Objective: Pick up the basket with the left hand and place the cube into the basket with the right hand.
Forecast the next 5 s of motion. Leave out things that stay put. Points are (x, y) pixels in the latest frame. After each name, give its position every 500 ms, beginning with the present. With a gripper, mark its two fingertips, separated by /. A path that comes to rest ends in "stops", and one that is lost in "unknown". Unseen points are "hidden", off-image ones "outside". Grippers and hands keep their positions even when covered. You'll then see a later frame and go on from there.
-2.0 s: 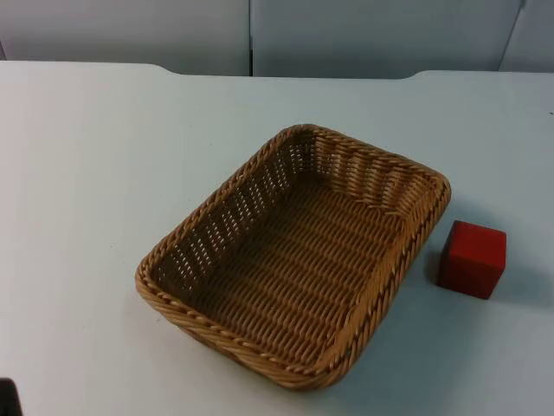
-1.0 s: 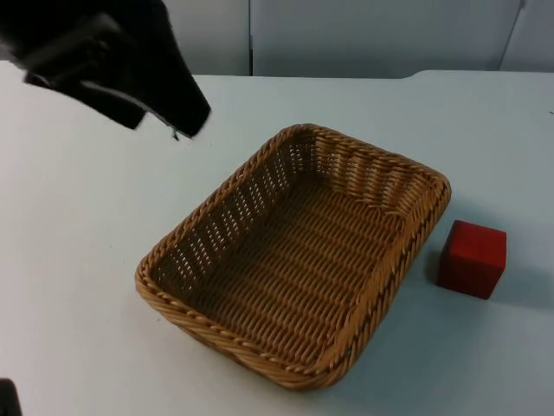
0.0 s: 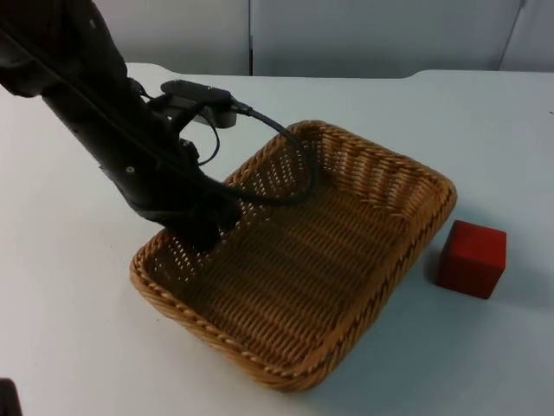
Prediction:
brown wicker basket: (293, 254) (252, 174) (251, 171) (255, 185) (255, 183) (253, 179) (252, 177) (252, 175) (251, 172) stops
red cube: (473, 259) (473, 259) (473, 259) (473, 259) (473, 259) (473, 259) (473, 259) (473, 259) (473, 259) (471, 259) (467, 249)
left gripper: (192, 243)/(206, 249) (163, 170)/(177, 175) (160, 166)/(174, 171) (165, 176)/(179, 181) (164, 174)/(177, 180) (163, 172)/(177, 178) (162, 171)/(176, 176) (161, 169)/(175, 174) (160, 166)/(174, 171) stops
right gripper: outside outside outside outside outside outside outside outside (516, 191)/(519, 211) (463, 239)/(495, 243) (437, 251)/(479, 248)

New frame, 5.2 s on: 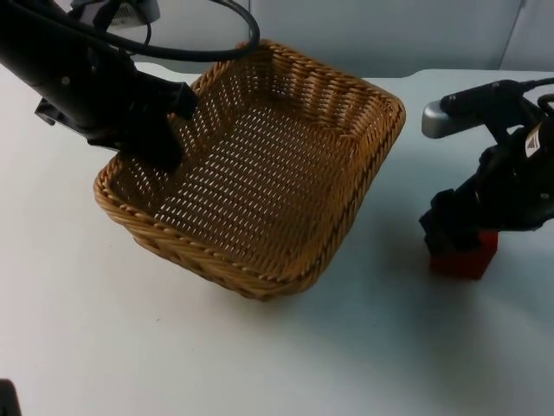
brown wicker basket: (250, 170) (251, 171) (251, 173) (251, 176) (252, 179) (252, 184) (251, 190) (251, 190) (260, 199) (266, 219) (267, 228)
red cube: (464, 242) (386, 175) (307, 108) (299, 115) (318, 92) (321, 119) (321, 161) (322, 162) (326, 167) (325, 183) (324, 192)
left gripper: (159, 165)/(173, 169) (160, 165)/(174, 170) (160, 165)/(174, 171) (161, 168)/(175, 173) (163, 170)/(176, 175) (163, 172)/(177, 177) (162, 174)/(176, 179) (162, 174)/(176, 179) (171, 188)/(185, 193) (181, 218)/(194, 223) outside
right gripper: (433, 246)/(475, 243) (354, 174)/(409, 167) (276, 102)/(343, 91) (269, 110)/(333, 100) (286, 88)/(352, 78) (304, 74)/(367, 65) (346, 17)/(396, 7) outside outside outside outside

